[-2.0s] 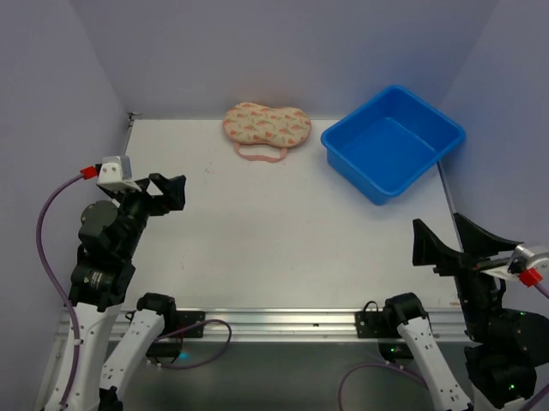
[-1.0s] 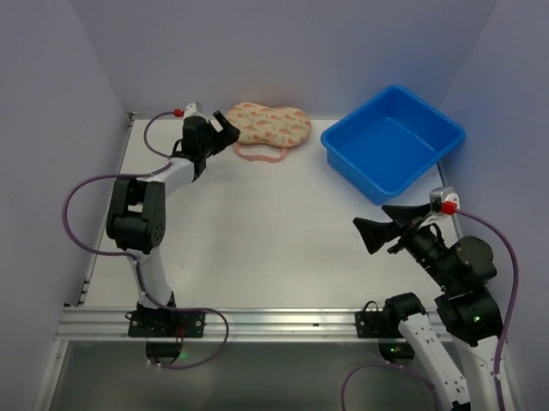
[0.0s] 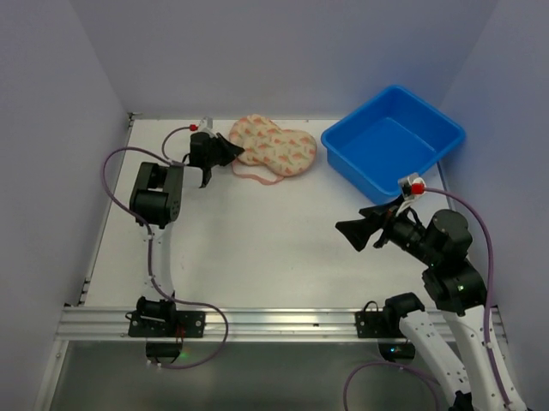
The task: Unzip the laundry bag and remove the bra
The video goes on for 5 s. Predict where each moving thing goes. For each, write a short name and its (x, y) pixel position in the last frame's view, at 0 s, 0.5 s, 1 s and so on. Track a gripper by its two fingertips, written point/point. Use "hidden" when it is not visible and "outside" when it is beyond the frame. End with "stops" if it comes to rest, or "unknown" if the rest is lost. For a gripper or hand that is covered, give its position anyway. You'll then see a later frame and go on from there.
floral mesh laundry bag: (273, 147) (265, 212) (265, 211) (265, 211) (294, 220) (303, 229) (303, 230) (304, 230) (293, 212) (288, 206) (285, 205)
robot's left gripper: (244, 149)/(244, 149) (228, 198)/(236, 197) (225, 211)/(249, 206) (229, 228)/(251, 221) (239, 193)/(263, 190) (237, 214)/(260, 211) (266, 239)/(285, 236) (289, 241)/(289, 241) (284, 219)/(284, 219) (277, 209)/(277, 209) (273, 203)/(273, 203)
robot's right gripper: (338, 224)/(359, 211) (333, 221)/(354, 212) (309, 221)/(329, 219) (281, 211)/(296, 209) (260, 248)/(274, 243) (292, 228)/(311, 227) (306, 238)/(324, 239) (307, 235)/(325, 235) (299, 240)/(316, 235) (292, 243)/(303, 239) (297, 232)/(308, 230)

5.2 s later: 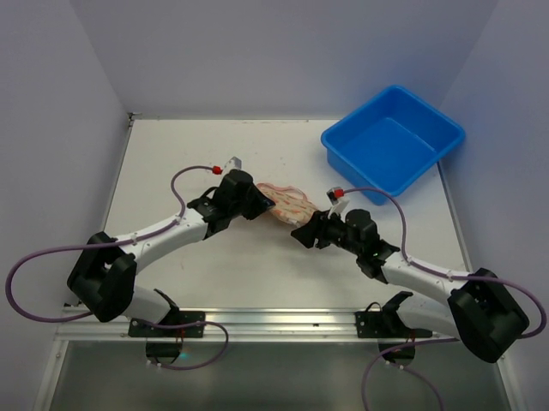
floral mesh laundry bag: (283, 205) (281, 202) (280, 202) (278, 199) (270, 197) (256, 197) (257, 196) (266, 199) (281, 205) (281, 211) (276, 208)
robot's left gripper: (273, 203)/(273, 203) (272, 206)/(272, 206) (272, 206)/(272, 206) (257, 205)/(257, 205) (249, 202)/(264, 196) (231, 224)/(248, 212) (249, 223)/(249, 223) (243, 225)/(243, 225) (231, 208)/(251, 198) (234, 235)/(249, 224) (245, 225)/(245, 225)
robot's right gripper: (292, 232)/(301, 229) (287, 228)/(295, 224) (290, 225)/(293, 224) (302, 227)/(302, 227) (286, 229)/(286, 229) (263, 235)/(263, 235) (260, 235)/(260, 235) (298, 227)/(298, 227) (269, 247)/(269, 247) (247, 234)/(247, 234) (274, 232)/(274, 232)

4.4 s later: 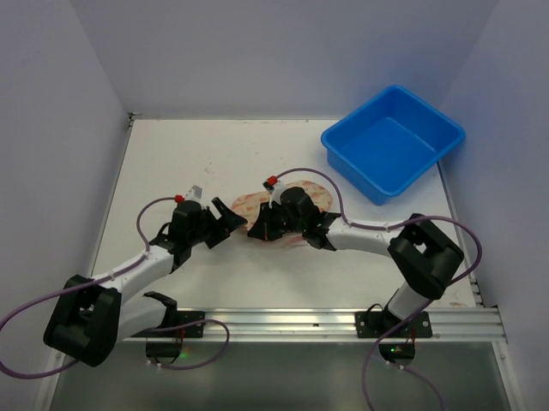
floral mesh laundry bag: (282, 212) (277, 209) (271, 206) (259, 206) (242, 210) (249, 204) (250, 200) (251, 198) (253, 196) (267, 193) (279, 191)
robot's left gripper: (230, 233)/(246, 221) (247, 225)/(247, 225) (231, 214)/(232, 214) (225, 204)/(243, 192) (201, 216)/(220, 201) (210, 182)/(230, 169) (206, 214)/(226, 200) (249, 229)/(265, 215) (261, 223)/(261, 223) (250, 209)/(250, 209) (233, 206)/(253, 197)
robot's right gripper: (248, 234)/(248, 234) (262, 237)/(262, 237) (312, 221)/(312, 221) (275, 234)/(275, 234) (259, 228)/(259, 228) (267, 232)/(267, 232) (262, 229)/(262, 229) (261, 231)/(261, 231) (266, 232)/(266, 232) (305, 223)/(305, 223) (276, 240)/(276, 240)

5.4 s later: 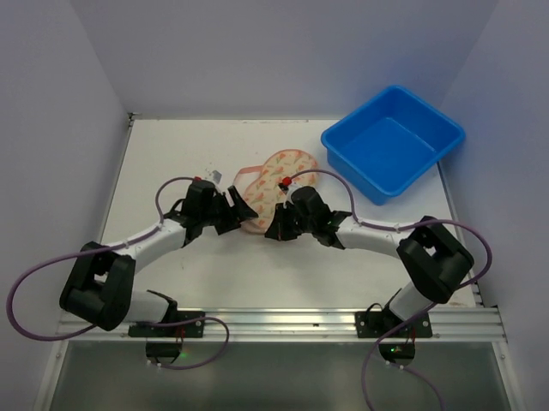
floral mesh laundry bag: (277, 190) (276, 192) (264, 202) (262, 205) (260, 205) (260, 205) (264, 208) (271, 213) (281, 222) (284, 225) (282, 229)
robot's left gripper: (241, 224)/(257, 215) (254, 223)/(254, 223) (246, 234)/(246, 234) (223, 232)/(243, 224) (229, 179)/(247, 178) (243, 185)/(251, 185) (249, 185)/(249, 185) (296, 199)/(301, 201) (328, 224)/(348, 234) (229, 165)/(256, 161) (162, 194)/(192, 185)
robot's right gripper: (266, 235)/(266, 235) (276, 235)/(276, 235) (285, 236)/(286, 236) (287, 233)/(307, 227) (306, 239)/(326, 229) (315, 240)/(335, 229) (317, 240)/(336, 229) (324, 237)/(345, 227) (347, 228)/(370, 221) (307, 209)/(333, 208) (277, 174)/(298, 174)

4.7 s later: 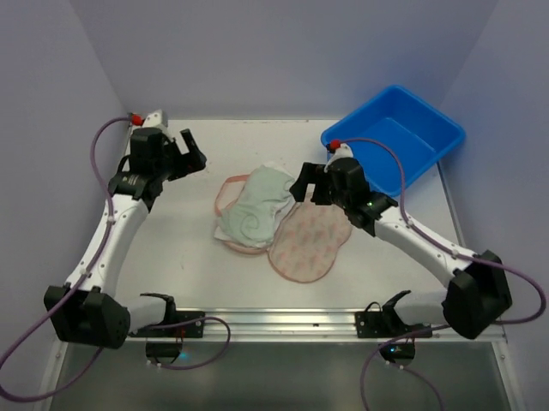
floral mesh laundry bag: (284, 225) (281, 231) (277, 237) (271, 255) stops
pale green bra: (258, 208) (253, 215) (247, 222) (243, 236) (256, 211) (311, 143) (357, 115) (372, 135) (382, 141) (385, 142) (386, 141)
white bra: (257, 211) (254, 217) (250, 223) (244, 237) stops
robot's left gripper: (177, 168)/(206, 159) (159, 193)/(189, 184) stops
robot's right gripper: (292, 189)/(318, 189) (269, 175)/(289, 172) (259, 201)/(277, 196) (270, 215)/(271, 215) (274, 194)/(274, 194) (335, 105)/(335, 105) (395, 75)/(395, 75) (397, 108)/(397, 108) (389, 108)/(415, 114) (268, 177)/(293, 168) (267, 206)/(288, 196)

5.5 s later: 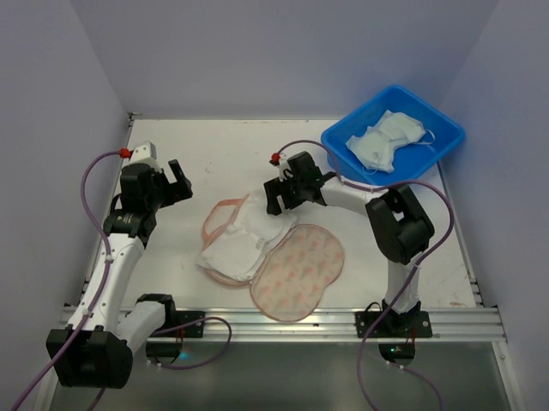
white bra: (249, 236) (245, 239) (246, 236) (279, 185) (360, 113) (394, 117) (376, 138) (385, 138) (393, 151) (397, 156) (398, 155)
robot's right gripper: (268, 210)/(285, 201) (272, 208)/(276, 206) (276, 199)/(276, 199) (294, 153)/(294, 153) (419, 30)/(419, 30) (398, 77)/(398, 77) (389, 103)/(389, 103) (400, 94)/(400, 94) (403, 111)/(416, 117) (357, 114)/(385, 123) (291, 244)/(313, 248)

